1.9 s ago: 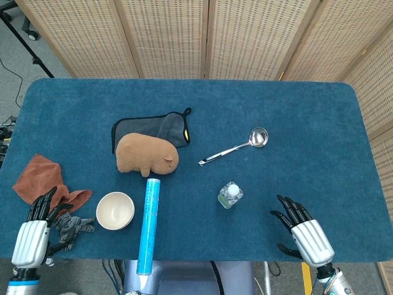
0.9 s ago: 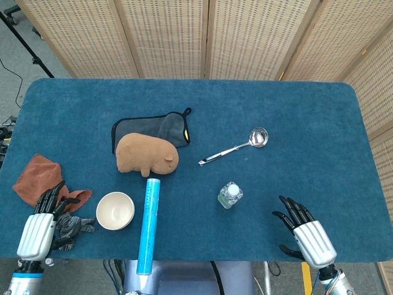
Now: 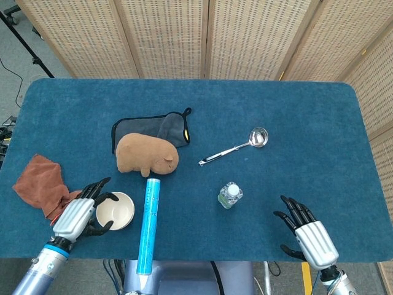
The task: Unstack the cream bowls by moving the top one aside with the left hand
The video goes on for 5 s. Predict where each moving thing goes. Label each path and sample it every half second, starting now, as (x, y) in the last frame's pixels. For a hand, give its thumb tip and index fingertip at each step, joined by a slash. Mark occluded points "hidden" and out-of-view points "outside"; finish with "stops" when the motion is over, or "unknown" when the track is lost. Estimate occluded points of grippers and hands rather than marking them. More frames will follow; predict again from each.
left robot hand: (112, 221)/(119, 200) (110, 221)/(117, 199) (106, 236)/(114, 213) (102, 244)/(110, 222) (94, 246)/(102, 224) (90, 239)/(96, 219) (93, 234)/(100, 216) (99, 231)/(106, 214) (103, 232)/(110, 215) (105, 233)/(112, 217) (105, 232)/(111, 218)
right robot hand: (281, 245)/(273, 213) (287, 239)/(282, 206) (297, 228)/(295, 195) (299, 225)/(299, 192) (301, 224)/(300, 191) stops

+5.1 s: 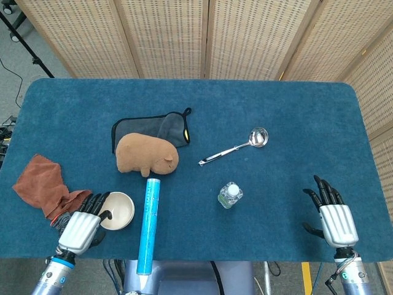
cream bowl: (115, 211) (115, 211) (115, 210) (114, 210) (114, 207) (106, 197) (93, 186) (84, 179) (82, 176) (80, 175) (81, 168)
left robot hand: (105, 232)/(111, 218) (104, 228)/(111, 215) (106, 228)/(109, 220) (105, 228)/(106, 225) (104, 225)/(104, 221) (96, 216)/(97, 212) (81, 206)/(85, 203) (74, 198)/(76, 195) (74, 194)/(74, 191) stops

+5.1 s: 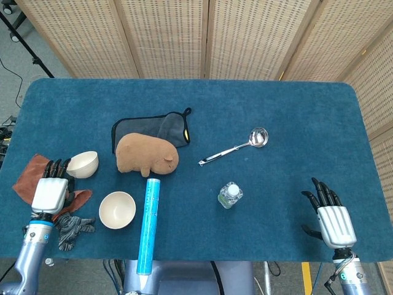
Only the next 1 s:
cream bowl: (82, 165) (83, 171) (83, 173)
left robot hand: (74, 193)/(72, 190) (71, 189)/(69, 185) (72, 183)/(69, 178)

